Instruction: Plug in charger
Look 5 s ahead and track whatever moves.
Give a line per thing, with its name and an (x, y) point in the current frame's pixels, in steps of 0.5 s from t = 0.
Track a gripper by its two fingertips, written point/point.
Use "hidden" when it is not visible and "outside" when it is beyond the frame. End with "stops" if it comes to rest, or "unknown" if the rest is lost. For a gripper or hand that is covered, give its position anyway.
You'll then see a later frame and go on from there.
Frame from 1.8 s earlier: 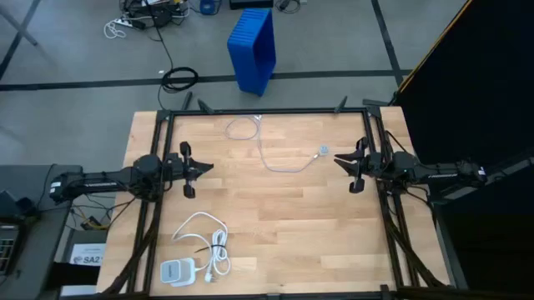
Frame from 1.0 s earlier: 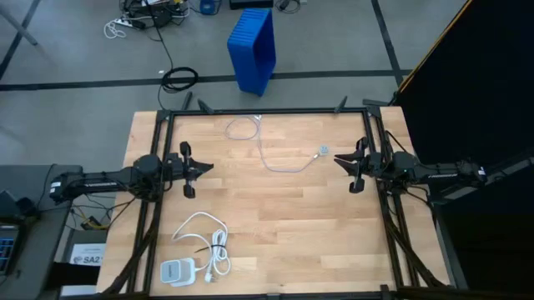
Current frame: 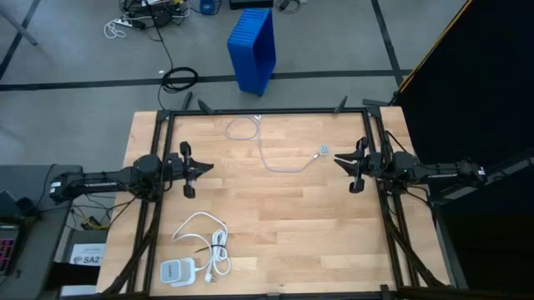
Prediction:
robot's left gripper: (214, 167)/(214, 167) (214, 167)/(214, 167) (214, 167)/(214, 167) (210, 162)/(210, 162) (221, 149)/(221, 152) (269, 158)/(271, 170) (303, 156)/(304, 169) (314, 149)/(317, 161) (313, 149)/(315, 159) (311, 155)/(313, 162) (302, 160)/(302, 160)

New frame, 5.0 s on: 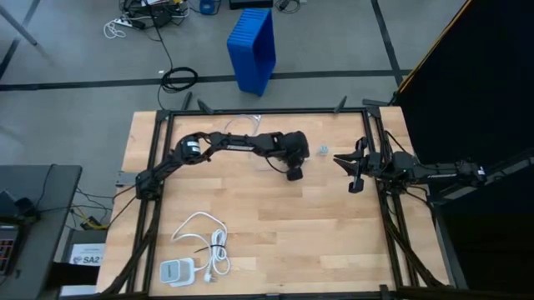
lavender charging cable: (262, 146) (251, 146) (240, 146) (231, 147) stops
robot's left gripper: (302, 160)/(302, 160) (277, 163)/(277, 163) (249, 159)/(249, 159) (243, 168)/(243, 168) (243, 169)/(243, 169) (230, 173)/(231, 182) (211, 190)/(211, 201) (187, 233)/(189, 246) (172, 256)/(175, 268) (168, 257)/(172, 275) (170, 265)/(172, 286)
robot's right gripper: (334, 158)/(334, 157) (334, 159)/(335, 156) (334, 158)/(335, 156) (334, 158)/(335, 156) (337, 155)/(337, 152) (335, 152)/(336, 151) (337, 148)/(337, 146) (334, 153)/(335, 150) (331, 157)/(332, 152) stops

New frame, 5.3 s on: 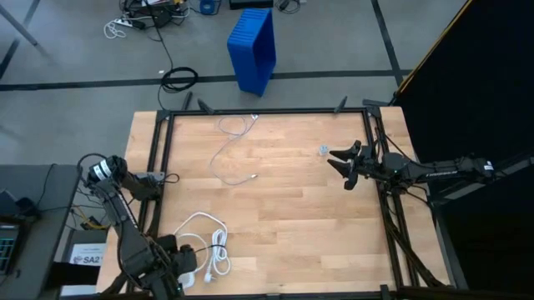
white cube power strip: (177, 274) (177, 273) (177, 274) (172, 266) (207, 245) (254, 222) (283, 204) (287, 194) (299, 200) (283, 188) (276, 186)
bundled white power cord: (212, 248) (212, 248) (212, 248) (211, 247) (225, 242) (244, 235) (256, 230) (257, 227) (266, 228) (266, 223) (265, 222)
robot's left gripper: (175, 265)/(177, 287) (169, 264)/(174, 285) (167, 268)/(171, 288) (161, 260)/(163, 279) (205, 222)/(203, 241) (263, 191)/(259, 209) (263, 185)/(259, 201) (278, 178)/(274, 193) (298, 185)/(293, 202) (273, 172)/(270, 188) (268, 171)/(264, 186)
robot's right gripper: (328, 160)/(329, 153) (327, 160)/(329, 154) (327, 160)/(329, 153) (327, 160)/(329, 153) (327, 160)/(329, 154) (327, 160)/(329, 154) (327, 160)/(329, 154) (328, 159)/(329, 154) (328, 157)/(330, 152) (332, 175)/(331, 166) (307, 217)/(304, 206)

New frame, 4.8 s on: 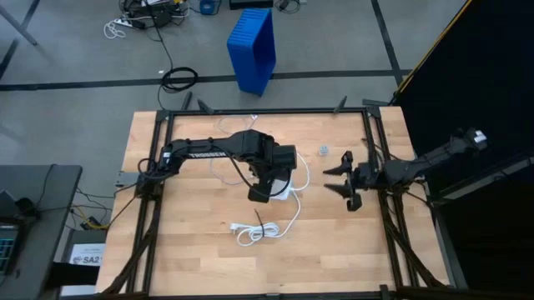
white cube power strip: (277, 186) (275, 186) (275, 186) (275, 186) (275, 187) (273, 198) stops
bundled white power cord: (265, 222) (264, 222) (265, 222) (266, 226) (300, 213) (327, 199) (330, 197) stops
robot's left gripper: (269, 171)/(266, 187) (267, 171)/(264, 187) (267, 171)/(264, 187) (267, 171)/(264, 187) (267, 171)/(264, 187) (268, 187)/(264, 202) (270, 188)/(266, 203) (268, 178)/(266, 195) (258, 166)/(255, 185) (243, 169)/(243, 184) (248, 150)/(250, 164)
robot's right gripper: (322, 189)/(321, 178) (283, 220)/(284, 211) (269, 234)/(269, 223) (273, 233)/(273, 229) (324, 223)/(324, 219) (358, 206)/(358, 206) (355, 204)/(358, 199) (356, 205)/(362, 194) (337, 189)/(343, 178) (331, 169)/(339, 162) (324, 154)/(333, 147)

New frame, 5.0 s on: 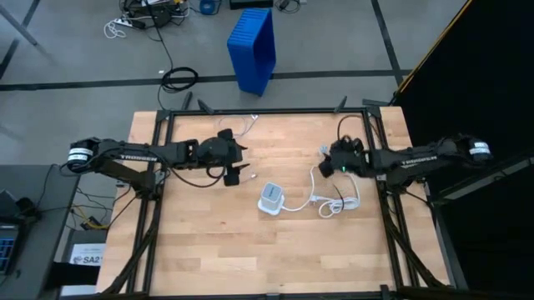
small white charger plug: (324, 151) (324, 151) hidden (305, 132) (294, 135) (279, 141) (268, 147) (257, 153) (252, 163) stops
robot's left gripper: (248, 150)/(250, 164) (250, 140)/(252, 154) (253, 141)/(255, 154) (254, 137)/(256, 150) (276, 138)/(278, 152) (279, 136)/(283, 152) (279, 138)/(281, 145) (262, 146)/(262, 153) (256, 160)/(256, 167) stops
robot's right gripper: (324, 154)/(333, 147) (321, 151)/(331, 143) (315, 152)/(321, 147) (307, 142)/(310, 138) (288, 136)/(289, 132) (272, 141)/(272, 137) (269, 142)/(269, 138) (273, 152)/(270, 141) (259, 175)/(259, 162) (254, 171)/(254, 158) (255, 170)/(255, 162)

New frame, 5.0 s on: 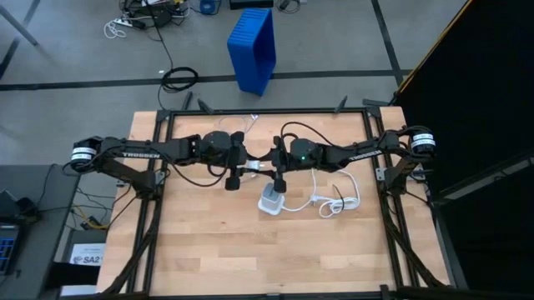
small white charger plug: (254, 164) (250, 172) (239, 168) (233, 164) (235, 160) (240, 154) (244, 148) (256, 150) (267, 154) (269, 156) (272, 158)
robot's left gripper: (258, 163)/(258, 170) (260, 159)/(259, 172) (255, 161)/(254, 174) (233, 153)/(236, 163) (233, 157)/(238, 165) (235, 164)/(239, 170) (247, 150)/(249, 156) (259, 144)/(257, 152) (275, 151)/(274, 159) (278, 153)/(276, 161) (278, 155)/(276, 163)
robot's right gripper: (255, 170)/(255, 162) (256, 167)/(256, 162) (256, 163)/(257, 161) (264, 155)/(265, 151) (266, 157)/(266, 150) (267, 158)/(267, 151) (267, 158)/(267, 151) (263, 161)/(263, 151) (263, 162)/(263, 145) (264, 157)/(264, 154) (264, 161)/(264, 152)

